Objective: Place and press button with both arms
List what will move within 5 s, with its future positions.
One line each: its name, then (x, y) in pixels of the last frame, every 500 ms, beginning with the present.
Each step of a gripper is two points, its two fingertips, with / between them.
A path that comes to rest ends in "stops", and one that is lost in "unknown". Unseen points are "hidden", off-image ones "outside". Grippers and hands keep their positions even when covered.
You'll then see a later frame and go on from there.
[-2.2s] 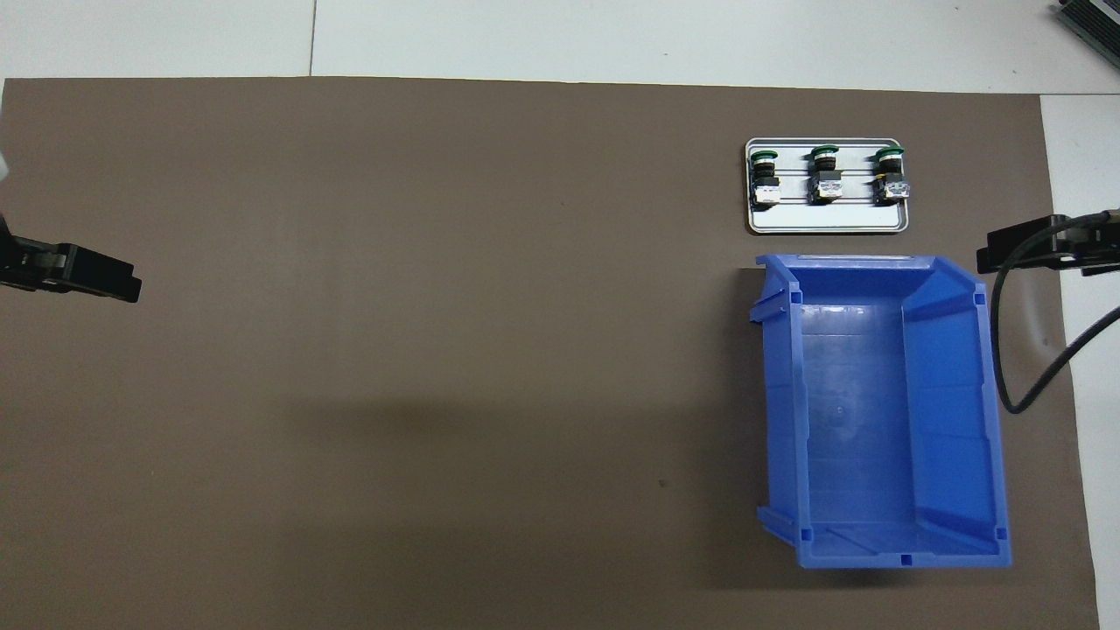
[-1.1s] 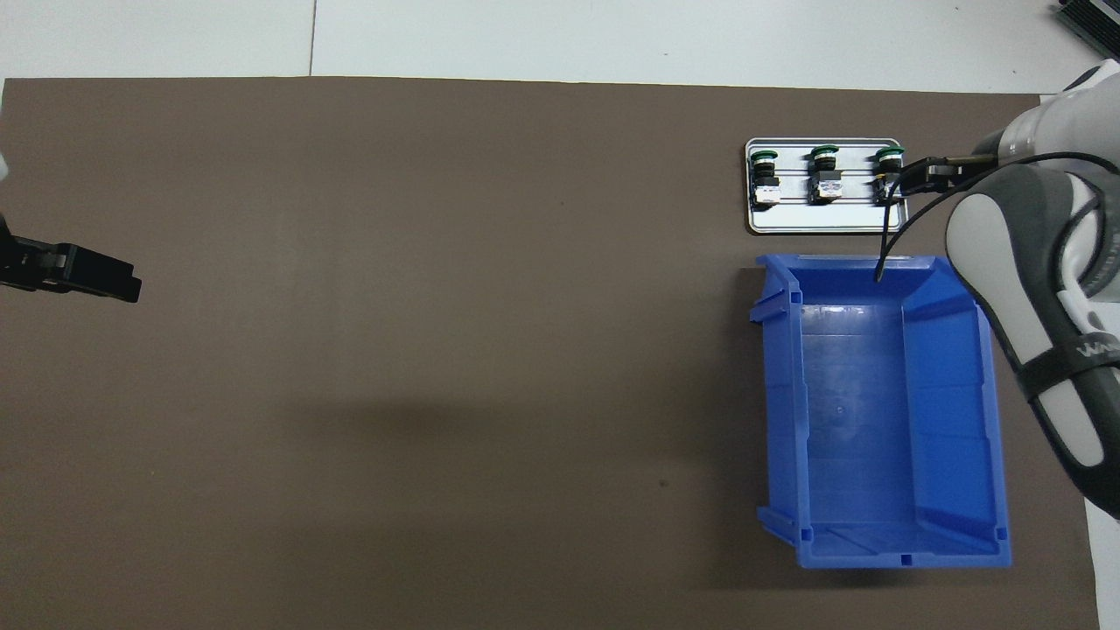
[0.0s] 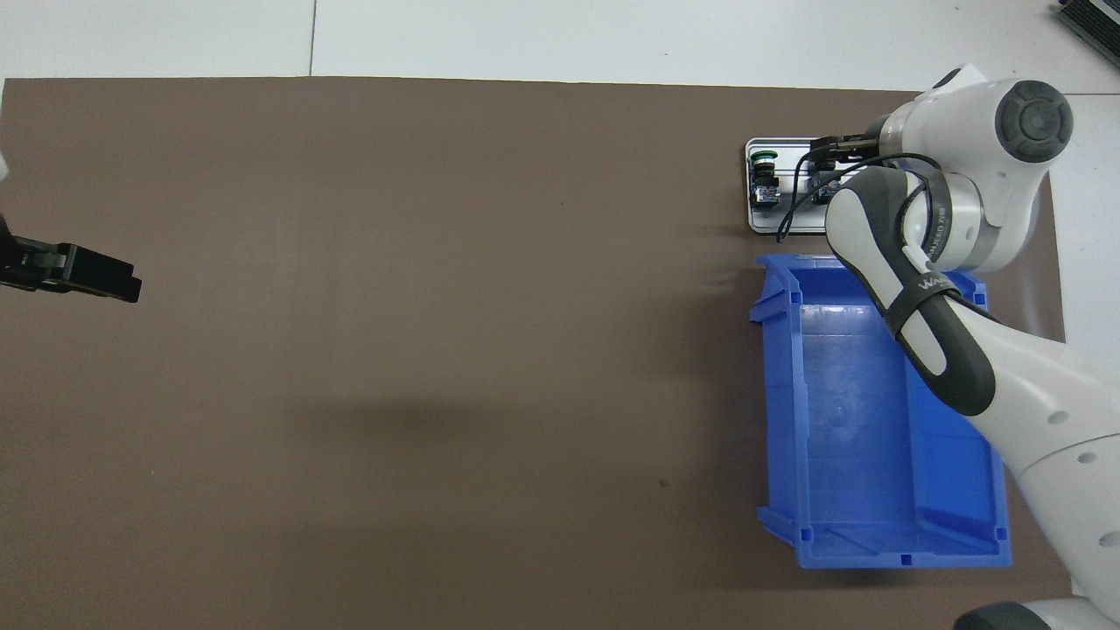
robot's right gripper: (873, 151)/(821, 151) (853, 163)/(804, 164) (843, 184)/(801, 185) (837, 187)/(808, 187) (842, 187)/(817, 187) (879, 170)/(851, 168) (831, 172)/(803, 158) (713, 202)/(693, 179) (598, 243)/(587, 216) (527, 261)/(521, 234) (496, 292)/(494, 265)

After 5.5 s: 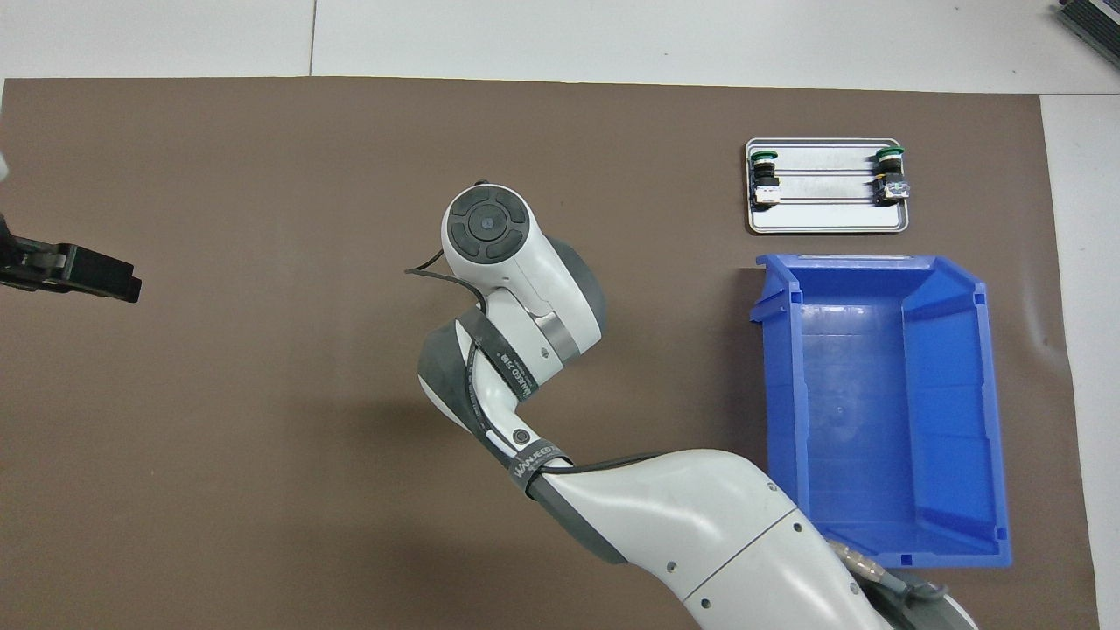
robot's left gripper: (126, 288)/(30, 279) (139, 291)/(44, 274) (174, 293)/(98, 238) (238, 316)/(208, 233) (369, 328)/(362, 249) (448, 303)/(436, 230) (508, 307)/(493, 243) (532, 317)/(518, 258) (539, 314)/(523, 258) (531, 301)/(521, 262) (530, 276)/(523, 255)
robot's right gripper: (497, 307)/(499, 256) (555, 272)/(553, 214) (738, 239)/(712, 165) (934, 242)/(868, 180) (989, 281)/(910, 247) (975, 341)/(899, 327) (1023, 354)/(936, 349) (1036, 354)/(938, 348) stops

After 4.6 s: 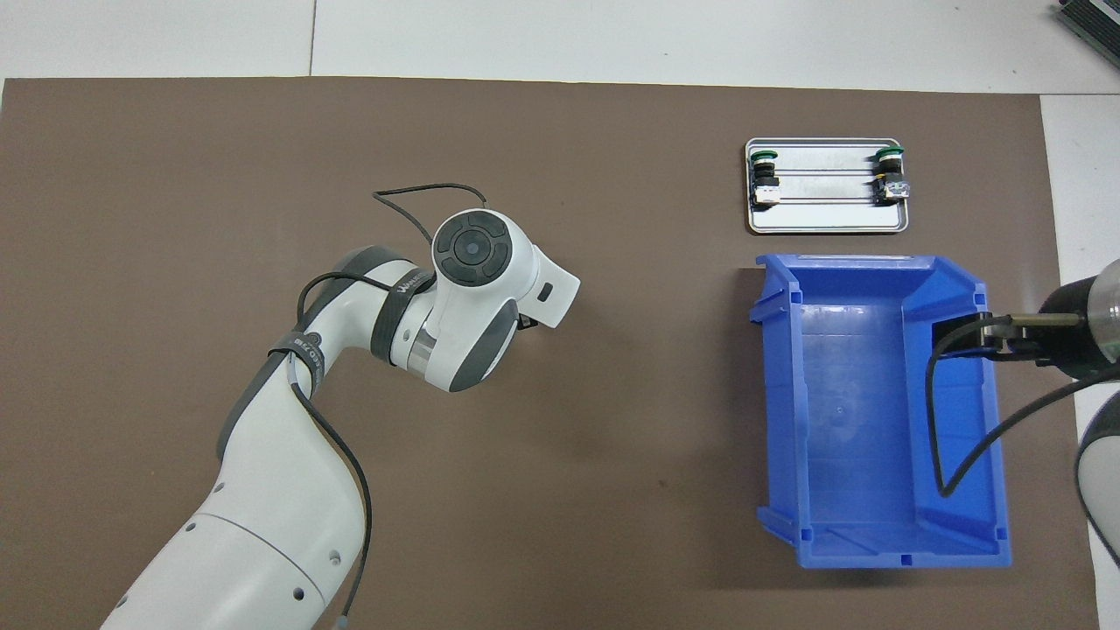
green-capped push button: hidden hidden hidden hidden (366, 280) (383, 288) (413, 301) (443, 315) (451, 328) (456, 336) (462, 343)
robot's left gripper: (529, 295)/(520, 264) (532, 270)/(524, 249) (480, 243)/(470, 220) (387, 252)/(378, 230) (367, 277)/(358, 257) (387, 296)/(377, 276) (420, 301)/(408, 282) (457, 310)/(443, 292) (463, 326)/(449, 308) (467, 335)/(446, 307) (468, 357)/(438, 316)

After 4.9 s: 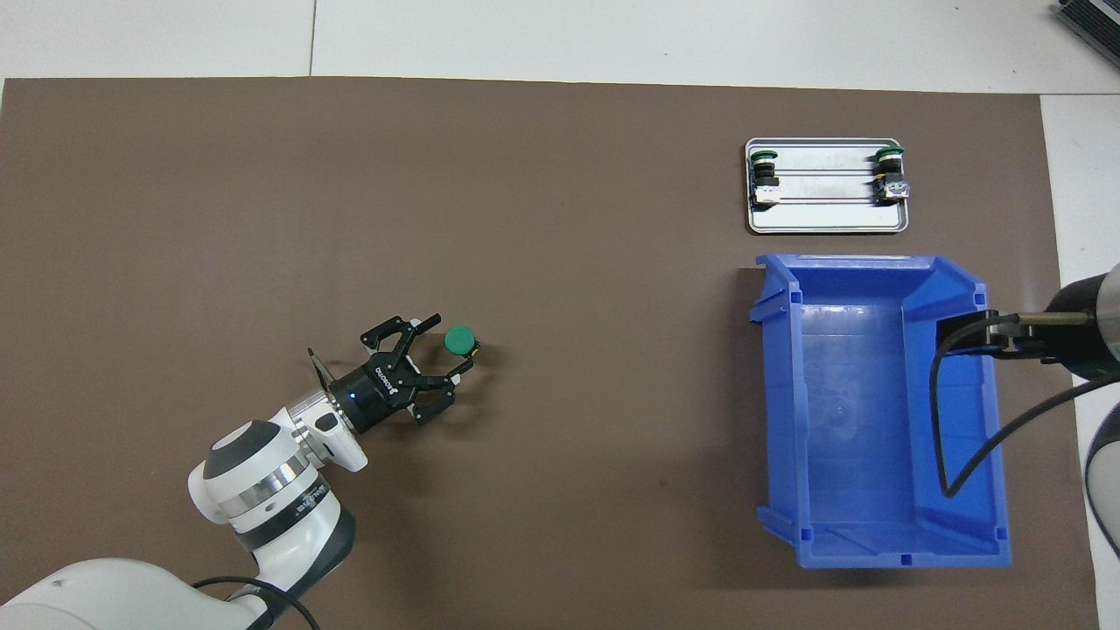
robot's left gripper: (468, 354)/(437, 314) (467, 379)/(441, 335) (409, 388)/(388, 342) (367, 386)/(348, 340) (348, 373)/(328, 331) (362, 350)/(333, 314) (359, 322)/(326, 288) (355, 295)/(314, 267) (405, 285)/(353, 264) (436, 317)/(435, 316) (451, 332)/(451, 332)

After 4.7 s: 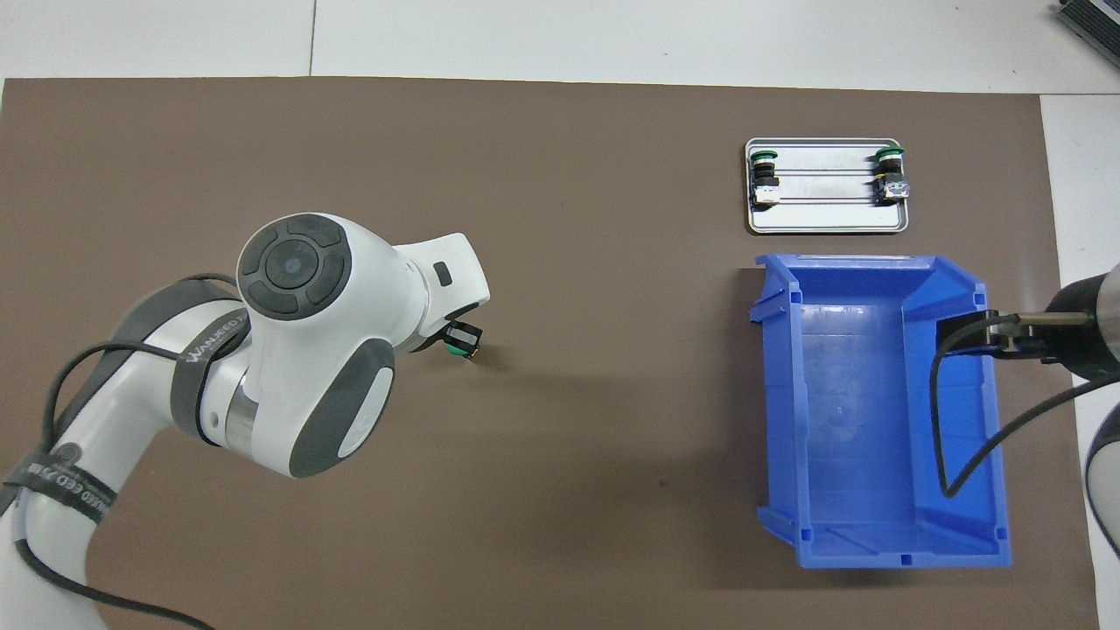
robot's left gripper: (445, 325)/(444, 325) (459, 334)/(459, 334) (464, 338)/(464, 338) (455, 319)/(448, 316) (384, 318)/(321, 305) (287, 282)/(212, 273) (151, 259)/(60, 247) (117, 284)/(19, 269) (122, 300)/(25, 285) stops
robot's right gripper: (1043, 352)/(944, 345) (1043, 352)/(944, 345) (1043, 352)/(944, 345) (1043, 352)/(944, 345) (1043, 352)/(944, 345) (1055, 352)/(956, 343) (992, 324)/(902, 310) (746, 280)/(669, 260) (566, 278)/(505, 261) (506, 302)/(451, 291) (490, 310)/(437, 299)

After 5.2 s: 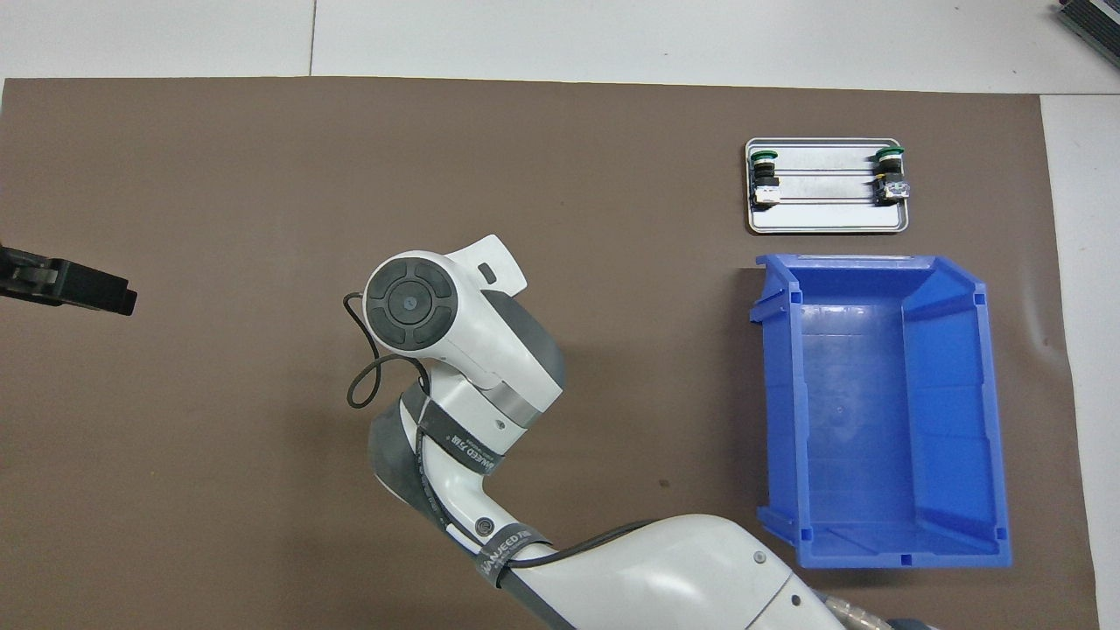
robot's right gripper: (486, 312)/(434, 302) (486, 334)/(437, 325) (484, 334)/(439, 325) (489, 345)/(446, 331) (484, 352)/(443, 333) (481, 355)/(446, 333) (482, 354)/(450, 331) (479, 353)/(453, 333) (479, 352)/(457, 335) (546, 293)/(521, 275) (738, 231)/(705, 216)

